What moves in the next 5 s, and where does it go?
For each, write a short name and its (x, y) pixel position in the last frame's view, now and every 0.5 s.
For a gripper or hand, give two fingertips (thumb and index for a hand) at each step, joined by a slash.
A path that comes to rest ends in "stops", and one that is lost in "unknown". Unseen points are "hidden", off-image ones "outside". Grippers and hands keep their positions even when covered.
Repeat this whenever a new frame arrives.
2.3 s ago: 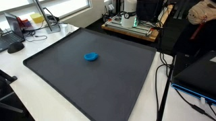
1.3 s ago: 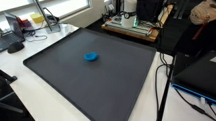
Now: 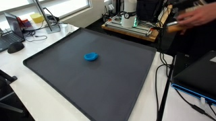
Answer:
wooden hand roller: (178, 23) (132, 4) (128, 0) (128, 0) (127, 0) (121, 0) (115, 1) (105, 3) (91, 8) (96, 10) (96, 10)
hand on the left: (177, 17)/(178, 23) (130, 1)/(134, 3) outside outside outside outside outside outside outside outside outside
hand on the right: outside outside outside outside outside outside outside (155, 7)/(145, 11) (170, 14)/(159, 18) outside outside

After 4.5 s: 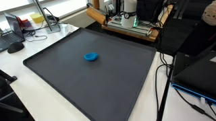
wooden hand roller: (96, 10) (96, 11) (95, 23) (90, 37) (89, 40) (91, 42) (91, 45) (91, 50) (89, 53) (87, 54) (82, 53)
hand on the right: outside outside outside outside outside outside outside outside (215, 7)/(213, 18) (213, 8)/(208, 19) (199, 3)/(191, 11)
gripper: outside outside outside/(96, 0) (87, 19)/(92, 27) (88, 26)/(92, 35) (91, 29)/(94, 39) (93, 35)/(95, 45) (93, 42)/(95, 51) (91, 46)/(92, 55) (89, 48)/(91, 57) (82, 44)/(85, 53)

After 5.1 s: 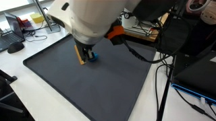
wooden hand roller: (81, 53) (76, 51) (71, 50) (67, 49) (68, 49) (69, 49) (69, 49) (65, 50) (61, 50) (62, 48) (67, 46)
gripper: (81, 44)/(84, 53) (70, 38)/(74, 46) (59, 34)/(64, 40) (55, 33)/(59, 37) (56, 34)/(60, 39) (58, 36)/(60, 39) (58, 37)/(57, 38) (55, 37)/(52, 37) (54, 40)/(51, 40) (56, 40)/(54, 38) (59, 38)/(58, 36)

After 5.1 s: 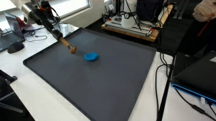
wooden hand roller: (68, 46) (72, 41) (75, 36) (78, 34) (81, 37) (81, 38) (81, 37) (85, 35) (91, 34) (93, 30) (92, 28)
gripper: (60, 37)/(59, 35) (62, 32)/(62, 29) (64, 25)/(64, 22) (67, 20)/(68, 18) (72, 22)/(74, 21) (75, 23)/(77, 23) (78, 20)/(81, 21) (84, 18)/(88, 17) (89, 19)/(93, 18) (88, 10)/(92, 10) (87, 6)/(92, 5)

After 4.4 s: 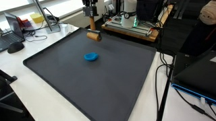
wooden hand roller: (93, 30) (92, 28) (91, 26) (91, 30) (91, 38) (90, 45) (88, 50) (88, 52) (88, 54) stops
hand on the right: outside outside outside outside outside outside outside outside (204, 2)/(196, 9) (201, 8)/(192, 16) (198, 13)/(187, 20)
gripper: (89, 13)/(93, 13) (87, 5)/(91, 4) (87, 6)/(91, 6) (86, 12)/(90, 13) (85, 22)/(89, 24) (84, 30)/(88, 33) (82, 35)/(85, 39) (83, 40)/(86, 44) (82, 42)/(85, 45) (81, 42)/(84, 46) (80, 43)/(82, 47)

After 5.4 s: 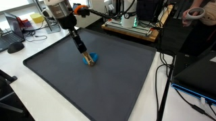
wooden hand roller: (86, 56) (85, 56) (76, 60) (66, 64) (67, 54) (70, 49) (74, 48) (78, 48) (84, 49) (89, 51) (95, 55)
hand on the right: (194, 13)/(184, 21) (187, 12)/(178, 21) (188, 7)/(180, 12) (189, 3)/(183, 3) outside outside outside outside outside outside outside
gripper: (79, 44)/(81, 48) (77, 44)/(79, 48) (67, 48)/(69, 52) (60, 50)/(62, 54) (57, 40)/(59, 43) (63, 27)/(66, 30) (68, 27)/(72, 31) (71, 31)/(78, 36) (77, 35)/(86, 39) (87, 40)/(97, 43) (96, 48)/(105, 48)

